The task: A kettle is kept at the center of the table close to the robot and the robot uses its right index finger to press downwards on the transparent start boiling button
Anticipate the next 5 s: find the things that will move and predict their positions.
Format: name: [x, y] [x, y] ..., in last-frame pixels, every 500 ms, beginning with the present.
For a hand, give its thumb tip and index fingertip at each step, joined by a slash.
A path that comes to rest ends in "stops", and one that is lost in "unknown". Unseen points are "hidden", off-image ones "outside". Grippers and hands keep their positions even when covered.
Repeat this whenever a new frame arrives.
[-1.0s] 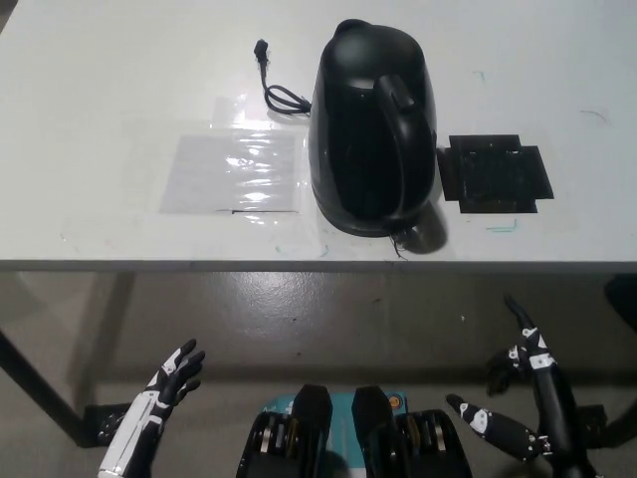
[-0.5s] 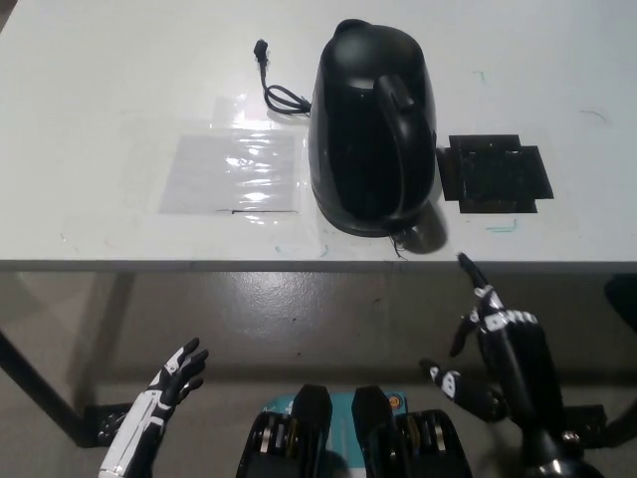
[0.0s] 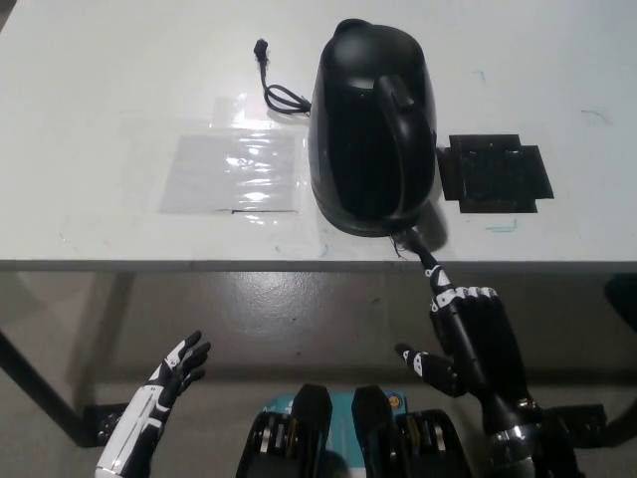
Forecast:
right robot hand: [397, 348]/[407, 231] [398, 340]/[406, 232] [401, 334]/[409, 228] [395, 328]/[400, 228] [390, 329]/[396, 233] [395, 332]/[397, 234] [400, 332]/[403, 233] [401, 333]/[403, 233] [400, 331]/[402, 233] [398, 329]/[398, 232] [397, 328]/[393, 229]

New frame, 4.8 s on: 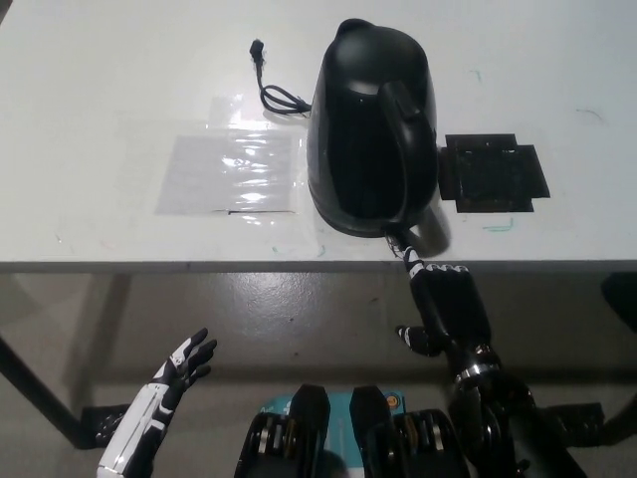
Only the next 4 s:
right robot hand: [397, 329]/[392, 229] [396, 328]/[395, 229] [397, 321]/[399, 223] [402, 318]/[411, 213] [431, 349]/[459, 229] [467, 396]/[517, 277] [484, 418]/[552, 313] [491, 411]/[568, 312] [489, 415]/[566, 318]

